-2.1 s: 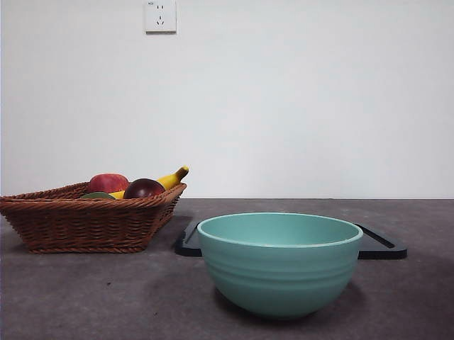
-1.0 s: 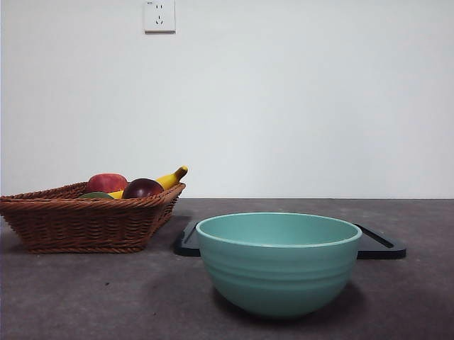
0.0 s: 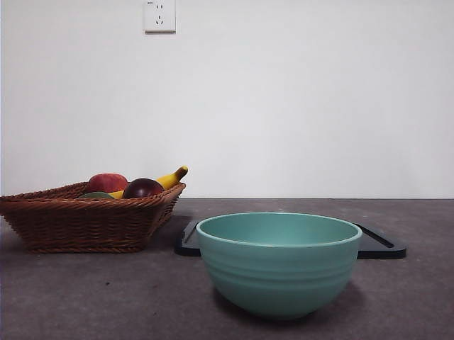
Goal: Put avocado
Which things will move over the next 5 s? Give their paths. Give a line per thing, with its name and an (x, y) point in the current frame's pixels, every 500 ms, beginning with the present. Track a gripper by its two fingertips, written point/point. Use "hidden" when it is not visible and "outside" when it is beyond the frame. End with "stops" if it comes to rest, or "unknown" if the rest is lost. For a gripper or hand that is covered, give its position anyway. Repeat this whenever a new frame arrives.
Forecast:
green avocado: (95, 210) (95, 210) (95, 210) (95, 210) (95, 210) (95, 210) (94, 210) (91, 203) (107, 156) (157, 115) (222, 114)
left gripper: outside outside outside outside (15, 92)/(80, 66) (46, 190)/(115, 177) (61, 223)/(123, 212) (71, 215)/(113, 209) (88, 166)/(130, 159) (137, 128)/(181, 116) (198, 130)/(248, 114)

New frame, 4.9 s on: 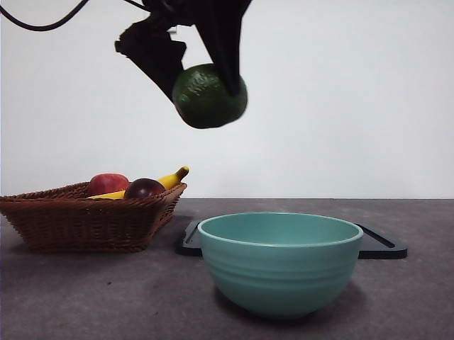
green avocado: (210, 96) (268, 182) (265, 246) (270, 256) (275, 261) (275, 261) (275, 261) (275, 261) (275, 261) (273, 253) (267, 222)
teal bowl: (279, 263) (279, 263) (279, 263) (276, 262) (279, 263) (279, 263) (279, 263) (279, 263) (279, 263) (278, 255) (273, 225)
left gripper: (187, 113)/(235, 95) (240, 196)/(298, 189) (241, 256)/(298, 258) (234, 259)/(312, 260) (242, 169)/(325, 149) outside outside outside outside outside outside
right gripper: outside outside outside outside outside outside outside (377, 38)/(433, 86) (332, 155)/(402, 184) (315, 240)/(380, 247) (324, 214)/(339, 216)

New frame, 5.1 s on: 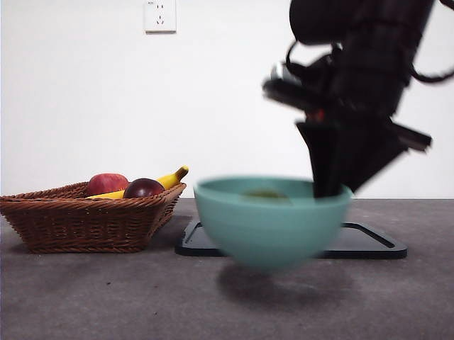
green avocado: (266, 218) (273, 197) (276, 215) stops
teal bowl: (272, 221) (277, 197) (281, 216) stops
right gripper: (325, 210)/(333, 212) (315, 192)/(321, 193) (311, 202)/(336, 210) (367, 46)/(433, 47) outside outside outside outside outside outside outside

